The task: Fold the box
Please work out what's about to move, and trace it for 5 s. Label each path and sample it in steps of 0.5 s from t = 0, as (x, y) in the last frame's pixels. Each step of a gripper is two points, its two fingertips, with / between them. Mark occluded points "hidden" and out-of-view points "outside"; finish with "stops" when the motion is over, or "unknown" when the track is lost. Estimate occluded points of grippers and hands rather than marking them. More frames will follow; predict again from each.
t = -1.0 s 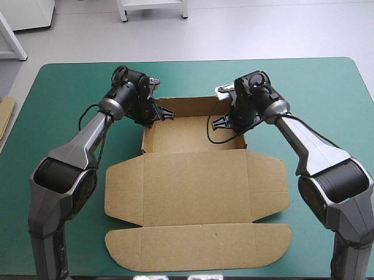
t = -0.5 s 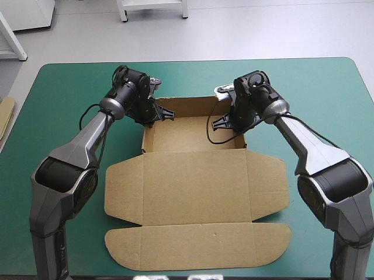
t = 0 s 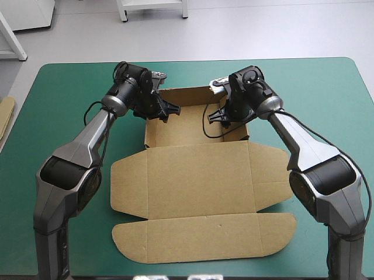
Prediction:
left gripper: (145, 121)/(166, 122) (146, 120)/(168, 121) (144, 113)/(167, 116) (146, 106)/(165, 108) (125, 136)/(144, 141) (100, 167)/(122, 174) (95, 177)/(117, 185) (95, 174)/(116, 181) stops
right gripper: (226, 127)/(245, 124) (227, 124)/(247, 121) (229, 121)/(248, 118) (233, 111)/(251, 107) (241, 105)/(249, 93) (250, 108)/(245, 86) (248, 113)/(249, 97) (235, 109)/(253, 104) (228, 117)/(248, 114) (232, 122)/(251, 119) (241, 123)/(246, 122)

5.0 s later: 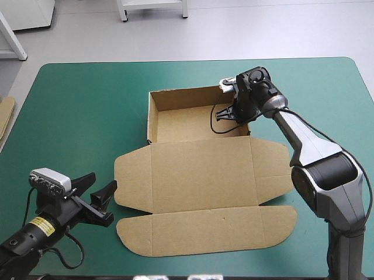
brown cardboard box: (203, 172) (210, 173) (241, 161) (274, 151) (322, 150) (337, 152) stops
right gripper: (240, 123)/(246, 122) (246, 124)/(250, 123) (283, 117)/(287, 117) (324, 114)/(328, 114) (373, 122)/(373, 123) outside outside outside outside (303, 123)/(306, 101) (277, 175)/(293, 166)

